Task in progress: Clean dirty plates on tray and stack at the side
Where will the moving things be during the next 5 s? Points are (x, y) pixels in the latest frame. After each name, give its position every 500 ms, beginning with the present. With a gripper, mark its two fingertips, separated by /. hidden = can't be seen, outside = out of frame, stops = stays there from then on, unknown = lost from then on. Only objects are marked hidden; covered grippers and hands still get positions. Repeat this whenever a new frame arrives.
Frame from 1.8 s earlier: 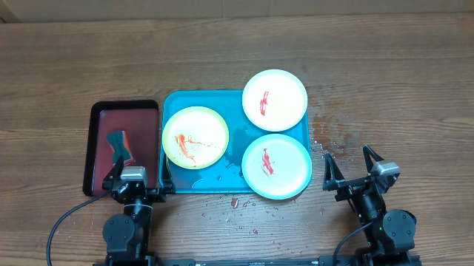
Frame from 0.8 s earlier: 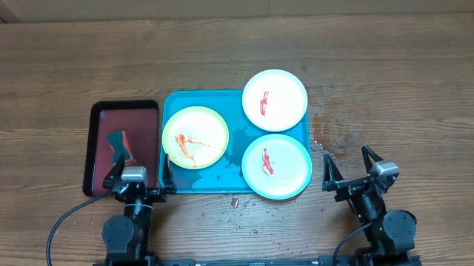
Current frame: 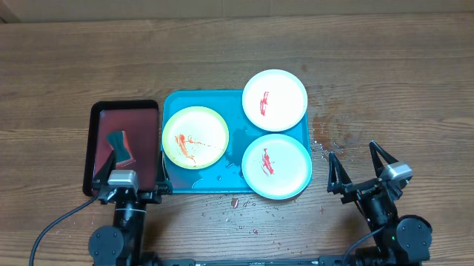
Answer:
robot's left gripper: (116, 151)/(160, 152) (113, 148)/(160, 150) (106, 125)/(154, 127) (121, 107)/(166, 107) (113, 97)/(156, 94) (92, 107)/(138, 99) (107, 114)/(140, 107) (100, 130)/(112, 126) (110, 143)/(120, 140) (107, 150)/(121, 145) (115, 151)/(125, 148)
robot's right gripper: (332, 153)/(370, 143) (343, 157)/(384, 145) (343, 146)/(386, 130) (316, 116)/(353, 113) (276, 97)/(296, 100) (225, 120)/(243, 119) (226, 130)/(234, 130) (229, 129)/(230, 129) stops

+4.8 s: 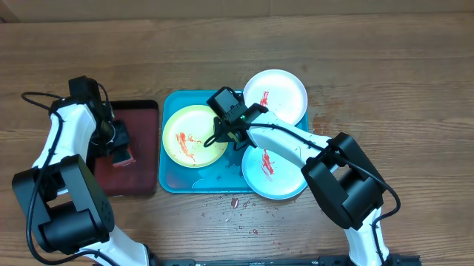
yellow plate: (195, 136) (195, 136) (194, 136) (197, 135) (199, 135) (200, 136) (202, 132) stops
green and pink sponge: (120, 148) (121, 148) (124, 143) (168, 120) (184, 137) (203, 146) (193, 134) (191, 129) (201, 120) (193, 139) (188, 139)
robot's left gripper: (113, 151)/(124, 148) (119, 151)/(122, 149) (125, 143)/(125, 143) (178, 115)/(178, 115) (181, 138)/(182, 138) (214, 147)/(215, 148) (197, 133)/(197, 133) (200, 149)/(200, 149) (210, 122)/(210, 122) (178, 145)/(178, 145) (219, 135)/(219, 135)
robot's right gripper: (229, 130)/(229, 130) (229, 130)/(229, 130) (228, 131)/(228, 131) (233, 135)/(233, 135) (233, 135)/(233, 135) (233, 135)/(233, 135) (237, 136)/(237, 136) stops

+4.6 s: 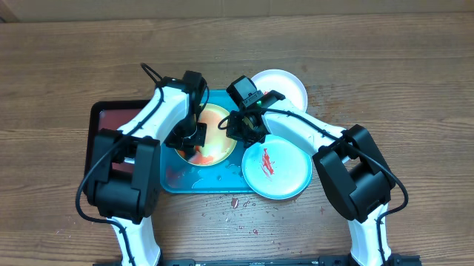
yellow plate: (205, 134) (205, 132) (205, 130) (205, 131) (205, 131) (205, 131) (206, 132) (206, 132) (214, 127) (220, 121) (215, 115)
green and pink sponge: (190, 146) (188, 136) (193, 132) (208, 137) (189, 132) (186, 133) (185, 135) (185, 136) (180, 113) (175, 91) (173, 87)
robot's left gripper: (189, 152)/(189, 152) (217, 122)/(217, 122) (181, 140)/(181, 140) (221, 135)/(221, 135) (180, 133)/(180, 133) (216, 140)/(216, 140) (202, 123)/(202, 123) (174, 138)/(174, 138) (171, 94)/(171, 94) (172, 90)/(172, 90) (171, 88)/(171, 87)
robot's right gripper: (239, 136)/(239, 136) (240, 136)/(240, 136) (240, 135)/(240, 135) (240, 135)/(240, 135) (240, 135)/(240, 135) (240, 135)/(240, 135) (240, 135)/(240, 135) (240, 135)/(240, 135) (244, 138)/(244, 139) (258, 120)/(258, 120) (256, 122)/(256, 122)

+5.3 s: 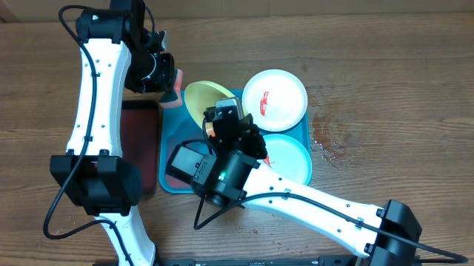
yellow plate: (214, 111) (215, 102) (216, 112) (250, 115) (325, 96) (344, 134) stops
light blue plate: (276, 166) (276, 166) (276, 166) (276, 166) (276, 166) (276, 166) (276, 166) (276, 166) (275, 166) (248, 164) (221, 158)
green and pink sponge: (172, 89) (172, 89) (172, 89) (174, 92) (196, 106) (199, 108) (192, 101) (154, 115) (173, 122) stops
robot's left gripper: (170, 89)/(170, 89) (170, 89)/(170, 89) (170, 89)/(171, 89) (173, 92)/(173, 91) (195, 105)/(195, 105) (197, 108)/(197, 108) (190, 101)/(190, 101) (153, 111)/(153, 111) (171, 120)/(171, 120) stops
robot's right gripper: (254, 117)/(254, 117) (253, 113)/(253, 113) (256, 121)/(256, 121) (284, 118)/(284, 118) (359, 114)/(359, 114) (367, 155)/(371, 158) (347, 135)/(362, 147) (311, 161)/(323, 165) (308, 170)/(310, 170) (297, 173)/(297, 173) (250, 160)/(250, 160)

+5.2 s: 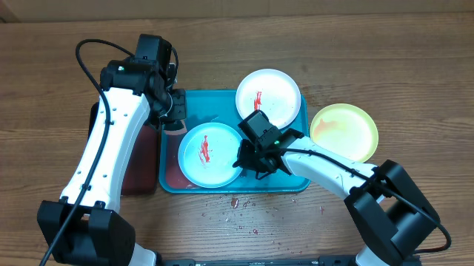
light blue plate: (211, 155) (211, 154) (213, 150) (214, 146) (215, 142) (213, 143) (204, 152) (199, 155) (205, 149) (211, 144) (213, 143)
green and pink sponge: (175, 118) (184, 118) (197, 129) (201, 133) (206, 136) (209, 133) (218, 145) (198, 141) stops
robot's left gripper: (173, 117)/(173, 117) (183, 114)/(184, 114) (198, 128)/(198, 128) (202, 149)/(202, 149) (205, 133)/(205, 133) (207, 132)/(207, 132) (227, 146)/(227, 146) (180, 143)/(180, 143) (196, 160)/(196, 160) (219, 151)/(220, 151) (182, 143)/(182, 143)
robot's right gripper: (243, 160)/(249, 161) (242, 157)/(251, 160) (246, 159)/(246, 159) (246, 159)/(246, 159) (247, 156)/(247, 156) (246, 156)/(246, 156) (238, 158)/(238, 158) (232, 160)/(232, 161) (241, 156)/(241, 156) (247, 151)/(247, 151) (243, 153)/(243, 153)

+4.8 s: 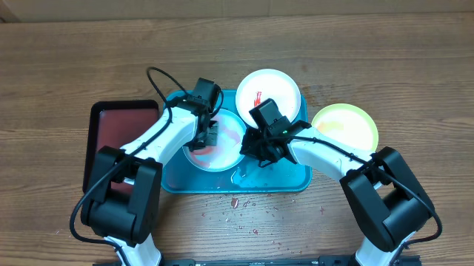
light blue plate: (214, 140) (212, 144) (211, 145) (202, 156) stops
green and pink sponge: (200, 138) (197, 140) (208, 131) (186, 145) (188, 144) (190, 143) (191, 148) (192, 154) (192, 159) (190, 142) (186, 119)
robot's left gripper: (194, 140)/(194, 140) (195, 137)/(195, 137) (209, 132)/(209, 132) (178, 147)/(178, 147) (225, 157)/(225, 157) (191, 139)/(191, 139) (216, 157)/(216, 157) (203, 146)/(203, 146) (186, 162)/(186, 162) (220, 144)/(220, 144) (184, 142)/(184, 142)
robot's right gripper: (246, 150)/(246, 150) (245, 155)/(245, 155) (243, 155)/(243, 155) (237, 159)/(237, 159) stops

